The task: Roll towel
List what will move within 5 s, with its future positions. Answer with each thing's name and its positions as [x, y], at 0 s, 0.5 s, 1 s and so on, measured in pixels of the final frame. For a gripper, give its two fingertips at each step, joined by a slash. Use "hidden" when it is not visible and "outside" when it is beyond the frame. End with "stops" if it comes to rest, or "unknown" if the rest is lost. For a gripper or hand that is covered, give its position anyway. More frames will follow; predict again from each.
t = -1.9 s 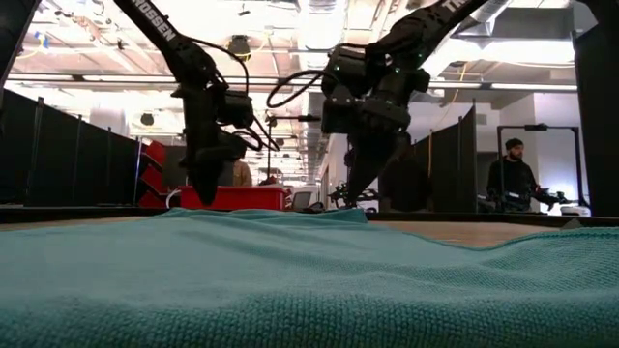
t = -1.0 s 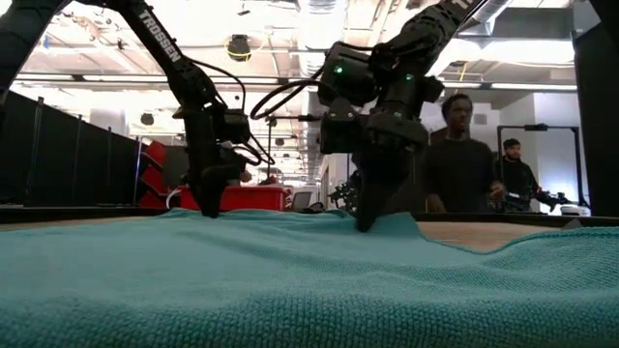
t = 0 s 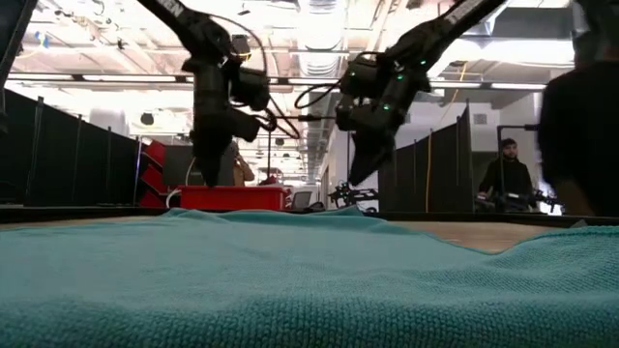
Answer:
left gripper: [209, 188]/[213, 187] [165, 211]/[171, 210] [140, 228]/[147, 227] [122, 229]/[130, 229] [98, 222]/[109, 222] [140, 204]/[151, 203] [171, 195]/[176, 194] [167, 199]/[174, 198] [171, 205]/[178, 204] [177, 211]/[184, 210] [183, 217]/[191, 217]
right gripper: [350, 184]/[355, 186] [331, 199]/[336, 200] [342, 213]/[348, 214] [349, 215]/[355, 216] [359, 212]/[365, 213] [351, 183]/[359, 181] [385, 180]/[414, 163] [449, 233]/[523, 218] [459, 256]/[533, 248] [455, 272]/[519, 271] [451, 287]/[505, 294]

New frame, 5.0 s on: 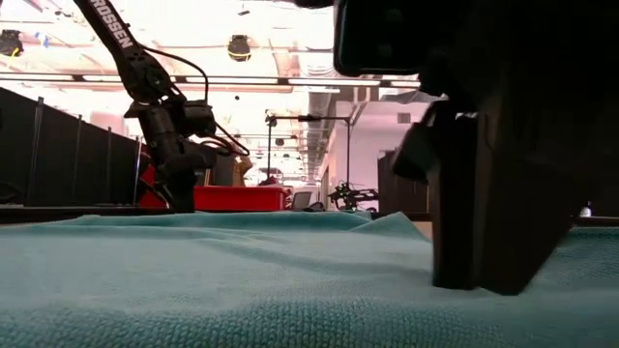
left gripper: [183, 217]/[191, 217] [184, 218]/[192, 217] [186, 169]/[192, 168] [169, 124]/[175, 122] [139, 81]/[145, 78] [125, 72]/[132, 69] [114, 72]/[122, 69] [106, 72]/[115, 69] [92, 70]/[109, 67] outside outside

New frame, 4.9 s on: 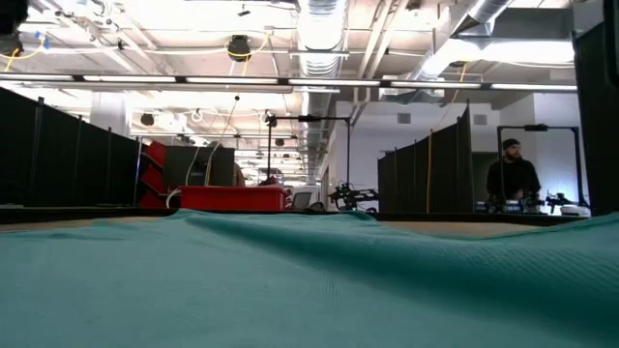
teal towel: [308, 282] [296, 283] [296, 283] [296, 283] [296, 283] [302, 218] [322, 183] [280, 167] [242, 187] [254, 197] [273, 202]
left gripper: outside outside outside outside outside outside outside [24, 5]/[39, 0] [82, 51]/[91, 45] [132, 97]/[138, 92] [167, 133]/[174, 129]
right gripper: outside outside outside outside outside outside outside [447, 5]/[462, 10] [355, 78]/[366, 81] [345, 119]/[354, 121] [360, 149]/[367, 149]

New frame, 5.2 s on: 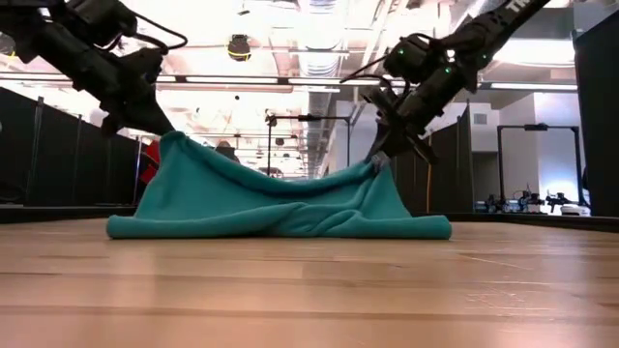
teal towel: [272, 203] [289, 216] [296, 221] [295, 221] [286, 221] [274, 221] [293, 223] stops
left gripper: [169, 137]/[175, 132] [181, 110]/[184, 98] [195, 135]/[199, 126] [207, 198]/[213, 195] [172, 218]/[182, 216] [120, 220]/[132, 219] [170, 150]/[178, 148] [192, 190]/[198, 188] [203, 204]/[210, 202] [209, 194]/[216, 191] [214, 181]/[221, 178]
right gripper: [366, 161]/[371, 161] [354, 127]/[358, 136] [369, 154]/[373, 161] [393, 214]/[401, 216] [403, 226]/[413, 228] [424, 227]/[436, 228] [389, 162]/[395, 165] [374, 182]/[378, 184] [369, 186]/[373, 188] stops

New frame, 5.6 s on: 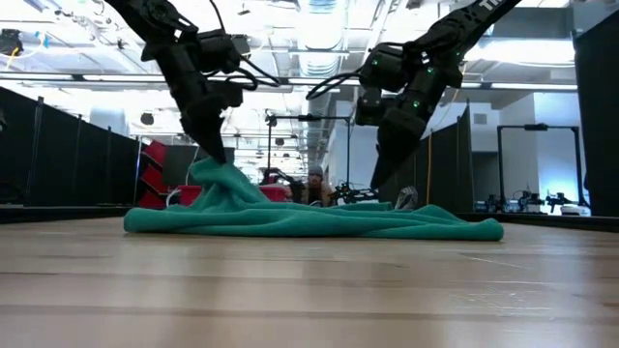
teal towel: [296, 217] [308, 221] [315, 224] [309, 241] [318, 255] [321, 258] [321, 258] [321, 258] [321, 258] [320, 258] [315, 255]
left gripper: [221, 165]/[226, 162] [219, 157]/[223, 153] [151, 217]/[162, 216] [35, 226]/[55, 224] [18, 220]/[39, 218] [64, 222]/[83, 220] [120, 229]/[136, 226] [176, 235]/[189, 232] [186, 236]/[198, 233] [183, 235]/[195, 232] [175, 233]/[189, 230]
right gripper: [370, 188]/[375, 189] [373, 189]/[378, 191] [403, 220]/[417, 221] [467, 231]/[493, 233] [403, 149]/[415, 154] [360, 149]/[367, 154] [331, 176]/[337, 179] [301, 202]/[307, 205] [295, 210]/[301, 212] [290, 224]/[296, 228] [288, 202]/[294, 205]

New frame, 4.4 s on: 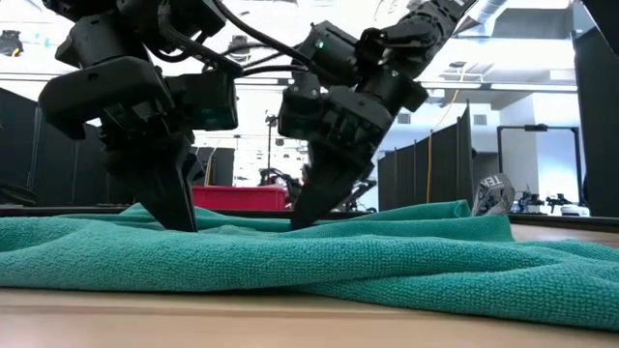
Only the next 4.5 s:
teal towel: [321, 258] [315, 255] [315, 255] [311, 254] [290, 244] [282, 246] stops
left gripper: [185, 236]/[196, 233] [175, 233]/[189, 230] [174, 233]/[187, 230] [169, 234]/[183, 231] [169, 234]/[184, 231] [169, 234]/[183, 231] [169, 234]/[183, 231] [169, 234]/[183, 231] [168, 234]/[181, 231] [139, 232]/[155, 229]
right gripper: [290, 228]/[297, 231] [287, 210]/[294, 214] [308, 187]/[316, 189] [387, 225]/[401, 226] [380, 217]/[389, 219] [365, 185]/[371, 188] [361, 200]/[367, 203] [365, 213]/[372, 215] [339, 161]/[345, 163] [320, 167]/[324, 170]

